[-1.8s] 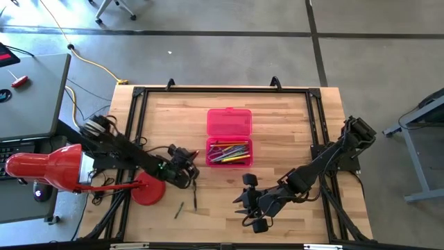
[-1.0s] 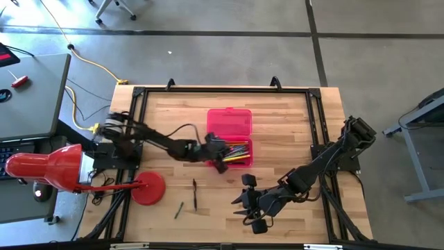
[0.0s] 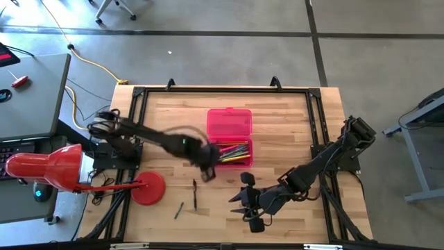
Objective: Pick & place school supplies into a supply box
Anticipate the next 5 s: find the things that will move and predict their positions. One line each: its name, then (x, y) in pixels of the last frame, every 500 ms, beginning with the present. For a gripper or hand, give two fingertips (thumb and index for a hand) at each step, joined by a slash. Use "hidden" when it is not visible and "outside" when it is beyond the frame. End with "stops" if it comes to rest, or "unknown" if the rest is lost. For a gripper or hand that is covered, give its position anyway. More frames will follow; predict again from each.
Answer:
robot's left gripper: (213, 162)/(214, 165) (195, 195)/(197, 198) (181, 197)/(182, 201) (180, 205)/(181, 209) (169, 186)/(171, 190) (167, 168)/(169, 171) (167, 167)/(170, 171) (167, 168)/(169, 171) (167, 167)/(169, 171) (168, 168)/(170, 171) (172, 168)/(174, 172)
robot's right gripper: (231, 211)/(230, 203) (231, 210)/(230, 203) (232, 211)/(231, 204) (229, 207)/(228, 200) (218, 203)/(217, 196) (203, 205)/(200, 200) (197, 207)/(193, 203) (202, 204)/(199, 201) (204, 206)/(204, 205) (220, 165)/(219, 164) (220, 154)/(220, 153)

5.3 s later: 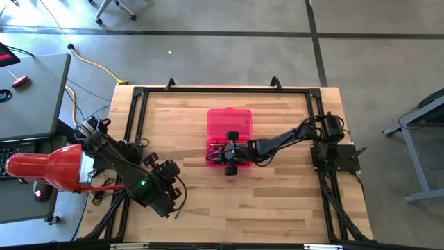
green crayon: (179, 210) (179, 210) hidden hidden hidden hidden hidden hidden hidden hidden (222, 146)
robot's left gripper: (172, 168)/(174, 172) (172, 202)/(175, 205) (174, 209)/(176, 212) (178, 207)/(180, 210) (182, 205)/(183, 205) (194, 193)/(195, 194) (222, 169)/(222, 170) (227, 145)/(228, 148) (222, 134)/(224, 138) (199, 105)/(200, 106) (186, 98)/(186, 98)
robot's right gripper: (220, 154)/(220, 151) (214, 156)/(215, 151) (215, 160)/(215, 155) (215, 160)/(215, 155) (214, 165)/(214, 159) (227, 181)/(226, 175) (237, 192)/(236, 186) (244, 186)/(244, 180) (249, 180)/(250, 174) (251, 160)/(252, 157) (263, 132)/(264, 132)

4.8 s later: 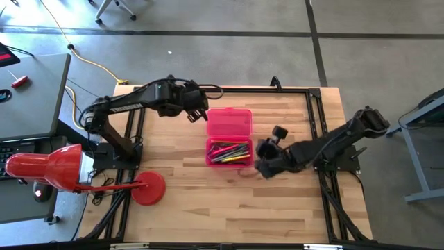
pink plastic supply box: (229, 138) (229, 138) (229, 137) (230, 137) (225, 136) (221, 135) (219, 135) (217, 142) (218, 145) (220, 147) (221, 149)
pink marker: (224, 149) (224, 149) (224, 149) (226, 147) (223, 144) (219, 140) (215, 140) hidden hidden hidden (221, 147)
black pen: (230, 153) (230, 153) (230, 153) (230, 151) (227, 148) (224, 144) (220, 143) hidden hidden hidden hidden
green crayon: (222, 146) (222, 146) (222, 146) (223, 144) (220, 141) (216, 138) (214, 136) hidden hidden hidden hidden
robot's left gripper: (188, 93)/(188, 93) (187, 117)/(187, 117) (214, 163)/(214, 163) (214, 167)/(214, 168) (213, 163)/(213, 164) (210, 160)/(210, 161) (207, 156)/(207, 156) (211, 159)/(211, 159) (208, 171)/(208, 171) (204, 153)/(205, 154) (205, 148)/(205, 148)
robot's right gripper: (258, 142)/(258, 141) (260, 130)/(260, 130) (261, 118)/(261, 118) (253, 112)/(253, 112) (246, 115)/(246, 115) (238, 120)/(238, 120) (234, 123)/(234, 123) (228, 137)/(228, 137) (229, 144)/(229, 144) (231, 150)/(231, 150) (230, 150)/(230, 150)

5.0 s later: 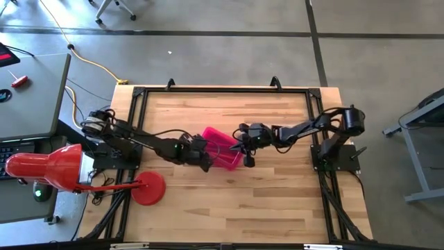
robot's left gripper: (205, 148)/(205, 148) (208, 157)/(208, 157) (212, 161)/(212, 162) (212, 160)/(213, 161) (193, 147)/(194, 148) (158, 137)/(159, 138) (156, 136)/(156, 137) (161, 146)/(161, 148) (169, 157)/(169, 158) (174, 145)/(174, 147) (174, 143)/(174, 147)
robot's right gripper: (230, 150)/(230, 150) (236, 171)/(236, 171) (243, 168)/(243, 168) (244, 167)/(244, 167) (251, 164)/(251, 164) (280, 152)/(280, 152) (282, 151)/(282, 151) (280, 148)/(280, 148) (279, 137)/(279, 137) stops

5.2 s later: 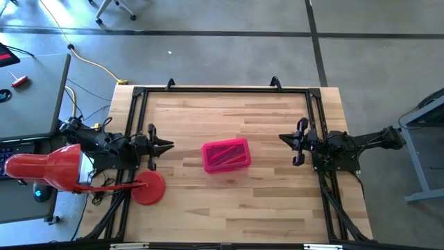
gloved human hand: outside outside outside outside outside outside outside outside (26, 192)/(20, 180) outside (43, 186)/(36, 177)

